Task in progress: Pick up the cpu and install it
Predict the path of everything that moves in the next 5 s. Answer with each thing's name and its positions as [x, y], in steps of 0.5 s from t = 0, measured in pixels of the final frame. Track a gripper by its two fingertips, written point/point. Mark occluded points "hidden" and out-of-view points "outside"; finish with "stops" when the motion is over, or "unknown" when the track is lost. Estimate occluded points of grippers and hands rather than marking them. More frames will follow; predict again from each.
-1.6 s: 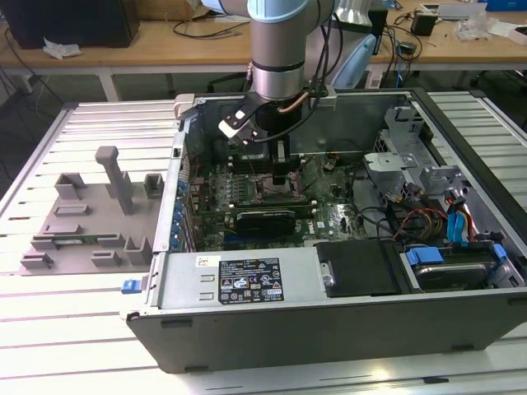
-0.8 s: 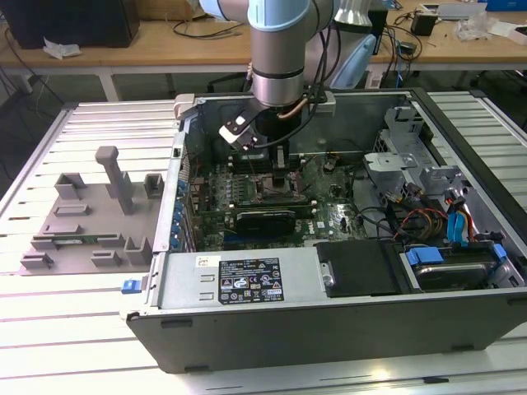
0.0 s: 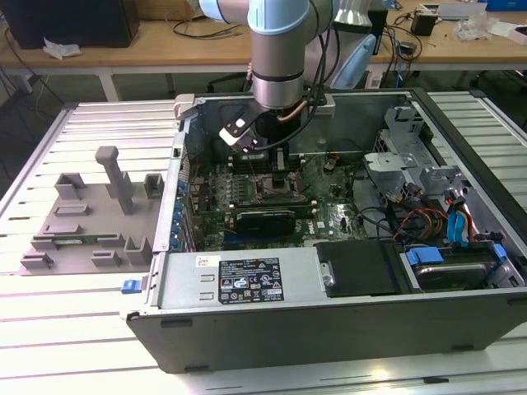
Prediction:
gripper: [278, 188]/[278, 187] [278, 188]/[278, 188] [278, 186]/[278, 186] [279, 180]/[278, 180] [279, 170]/[279, 170] [280, 160]/[280, 160] [280, 156]/[280, 155] stops

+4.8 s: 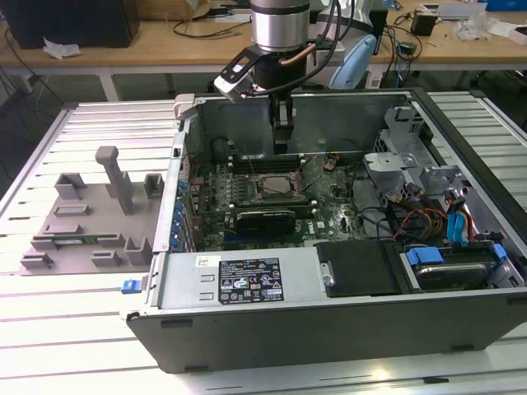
gripper: [280, 155]/[280, 155] [280, 155]/[280, 155] [287, 155]/[287, 155] [292, 155]/[292, 155] [298, 155]/[298, 154] [307, 154]/[307, 154] [318, 154]/[318, 154] [325, 153]/[325, 153] [332, 153]/[332, 153] stops

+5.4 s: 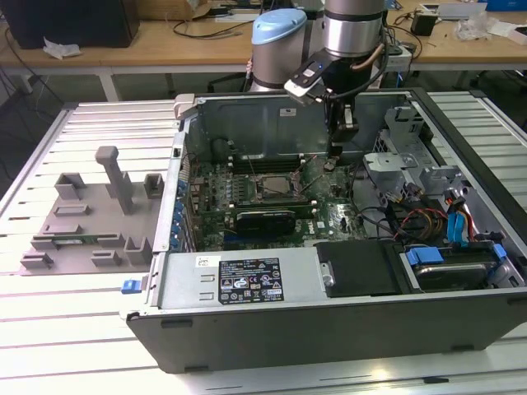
metal CPU socket load plate: [311, 174] [311, 174] [311, 174] [311, 174] [311, 174] [311, 174] [311, 174] [311, 174] [310, 173] [305, 172] [301, 172]
gripper: [333, 157]/[333, 157] [333, 161]/[333, 160] [332, 166]/[332, 166] [331, 168]/[331, 167] [330, 168]/[330, 168] [330, 168]/[330, 168] [328, 168]/[328, 168] [328, 168]/[328, 168] [326, 168]/[326, 168] [319, 168]/[319, 168] [312, 169]/[312, 168]

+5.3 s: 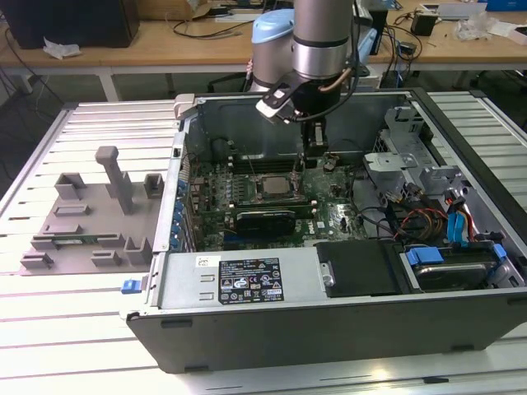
metal CPU socket load plate: [298, 173] [285, 181] [278, 186] stops
gripper: [308, 169]/[308, 169] [299, 169]/[299, 169] [296, 169]/[296, 169] [294, 170]/[294, 169] [293, 170]/[293, 169] [289, 171]/[289, 171] [285, 173]/[285, 173] [282, 175]/[282, 175] stops

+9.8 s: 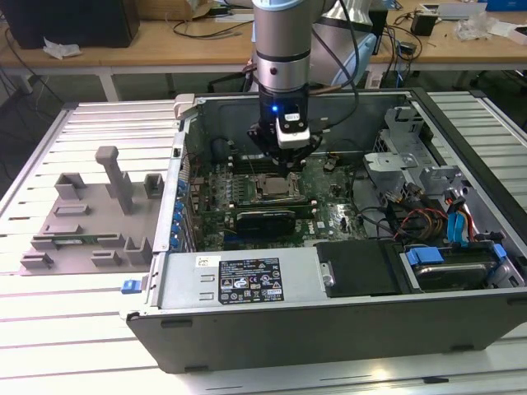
gripper: [285, 176]/[284, 176] [285, 177]/[285, 177] [286, 177]/[285, 177] [286, 177]/[286, 177] [286, 177]/[286, 177] [284, 178]/[284, 178] [281, 180]/[281, 180] [277, 181]/[276, 181] [272, 183]/[272, 183] [265, 186]/[265, 186] [262, 188]/[262, 188]

